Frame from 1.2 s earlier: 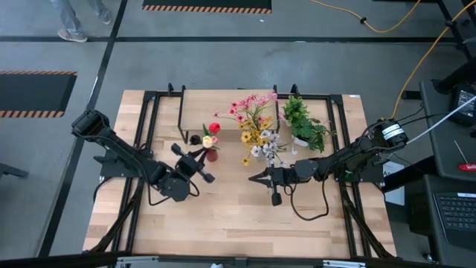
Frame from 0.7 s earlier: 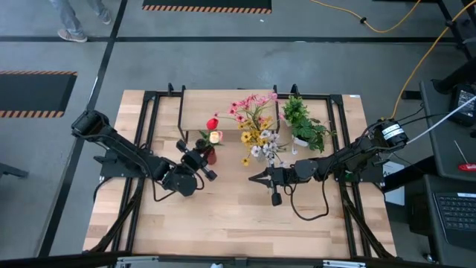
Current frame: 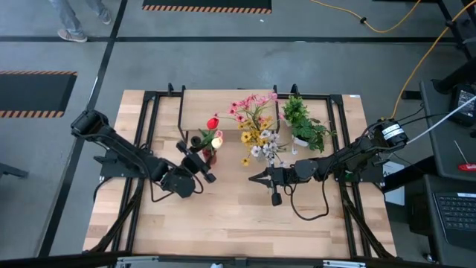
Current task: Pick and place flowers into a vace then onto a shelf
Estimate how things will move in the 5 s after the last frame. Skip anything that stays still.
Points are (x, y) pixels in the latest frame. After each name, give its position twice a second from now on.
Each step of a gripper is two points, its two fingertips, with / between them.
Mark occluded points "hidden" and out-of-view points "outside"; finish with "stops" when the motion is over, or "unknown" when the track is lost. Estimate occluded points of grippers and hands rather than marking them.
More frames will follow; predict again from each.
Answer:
robot's left gripper: (210, 143)/(216, 150) (213, 153)/(218, 161) (212, 186)/(213, 194) (199, 200)/(199, 200) (192, 190)/(192, 190) (194, 184)/(194, 184) (192, 169)/(192, 169) (191, 157)/(191, 157) (192, 151)/(192, 151) stops
robot's right gripper: (249, 179)/(249, 179) (249, 179)/(249, 179) (249, 185)/(249, 185) (257, 204)/(257, 204) (271, 193)/(271, 192) (288, 173)/(288, 172) (295, 168)/(295, 167) (299, 161)/(299, 161) stops

